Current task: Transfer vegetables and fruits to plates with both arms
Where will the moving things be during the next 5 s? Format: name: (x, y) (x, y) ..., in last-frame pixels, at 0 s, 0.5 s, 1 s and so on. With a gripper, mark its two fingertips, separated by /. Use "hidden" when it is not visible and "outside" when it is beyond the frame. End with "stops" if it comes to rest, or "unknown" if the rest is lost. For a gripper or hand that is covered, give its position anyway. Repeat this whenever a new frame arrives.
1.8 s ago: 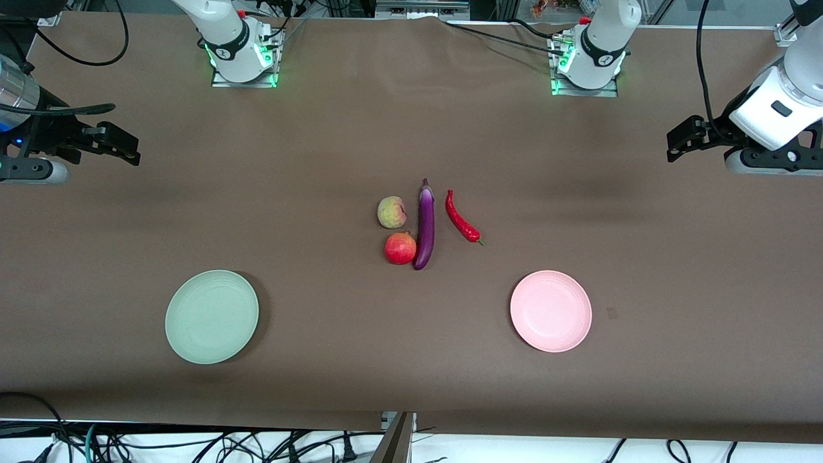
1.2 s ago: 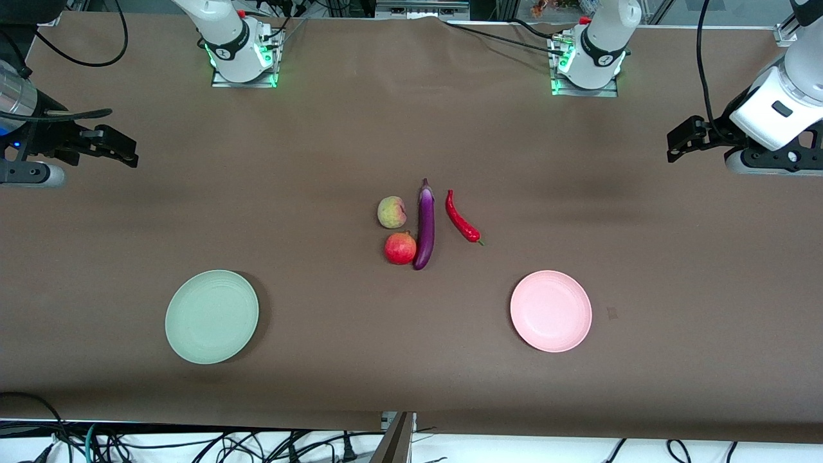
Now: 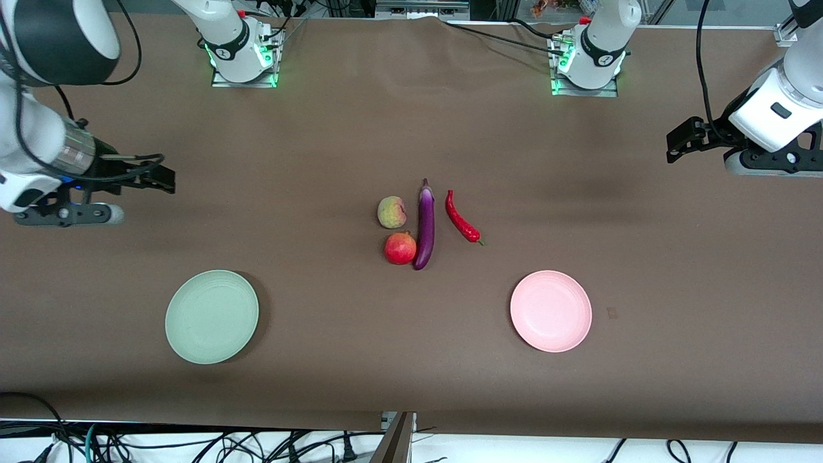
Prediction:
red chili pepper: (460, 220) (460, 220) (460, 220) (460, 220) (460, 220) (460, 220) (465, 220) (480, 222) (529, 246) (560, 281) (552, 301)
robot's left gripper: (669, 158)/(722, 160) (666, 161)/(718, 162) (638, 182)/(685, 184) (556, 231)/(594, 222) (491, 253)/(522, 238) (455, 232)/(481, 218) (457, 231)/(475, 221) (463, 231)/(471, 227) (531, 257)/(540, 255) (552, 297)/(562, 298) (544, 308)/(555, 309)
robot's right gripper: (122, 191)/(172, 190) (177, 204)/(223, 202) (244, 215)/(287, 212) (286, 205)/(327, 203) (311, 209)/(350, 206) (320, 220)/(356, 219) (342, 214)/(376, 212) (358, 210)/(391, 207) (372, 211)/(404, 208) (377, 211)/(408, 208) (383, 214)/(407, 212)

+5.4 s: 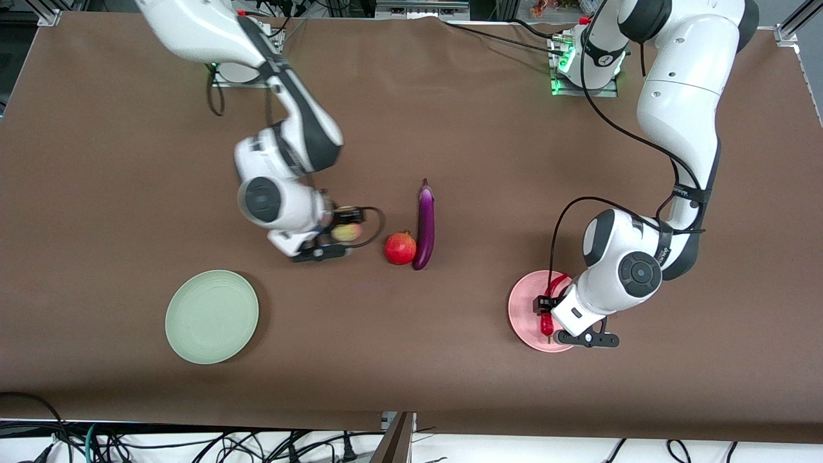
yellow-pink peach: (346, 228) (236, 272) (198, 305) (188, 319) hidden (179, 320) (179, 320) (179, 320) (179, 320) (179, 320) hidden
red pomegranate: (400, 248) (400, 248) (400, 248) (400, 248) (398, 247) (395, 244) (395, 244) (396, 245) (391, 252) (334, 276) (230, 308)
purple eggplant: (424, 225) (424, 225) (424, 225) (425, 225) (433, 229) (494, 257) (549, 281) (565, 305) (544, 297) stops
red chili pepper: (549, 306) (549, 306) (549, 306) (549, 306) (549, 306) (549, 306) (549, 306) (550, 306) (554, 306) (564, 307) (566, 307)
robot's left gripper: (539, 312)/(565, 314) (489, 283)/(523, 289) (433, 217)/(467, 225) (414, 199)/(444, 208) (433, 210)/(446, 213) (486, 228)/(499, 229) (550, 249)/(564, 249) (555, 276)/(569, 278) (537, 269)/(550, 271) (532, 271)/(565, 276) (571, 273)/(613, 277)
robot's right gripper: (330, 225)/(357, 221) (223, 269)/(250, 262) (181, 306)/(209, 297) (165, 319)/(201, 307) (213, 307)/(249, 298) (309, 281)/(343, 278) (373, 257)/(407, 257) (379, 253)/(412, 252) (383, 250)/(412, 248) (316, 282)/(350, 280) (206, 314)/(238, 303)

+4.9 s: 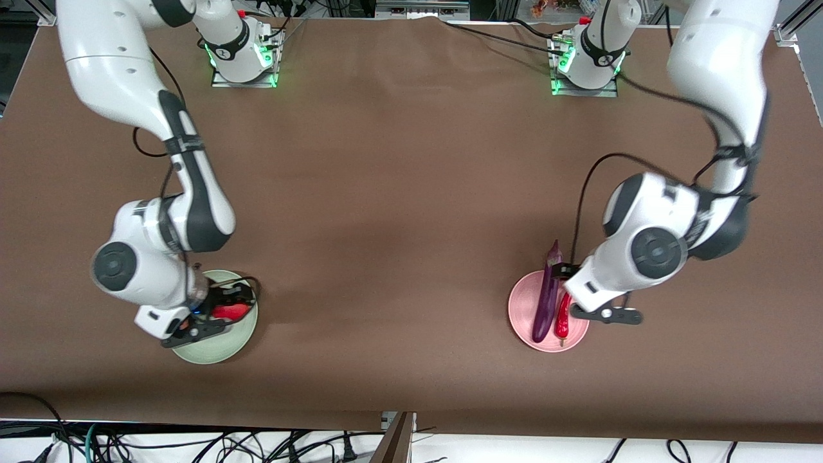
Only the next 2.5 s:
robot's left gripper: (561, 276)/(601, 280) (602, 242)/(649, 244) (688, 183)/(742, 184) (693, 147)/(747, 148) (686, 148)/(740, 150) (684, 150)/(738, 152)
robot's right gripper: (216, 312)/(249, 303) (206, 318)/(236, 306) (194, 316)/(231, 302) (156, 269)/(199, 260) (129, 191)/(179, 187) (92, 142)/(144, 141)

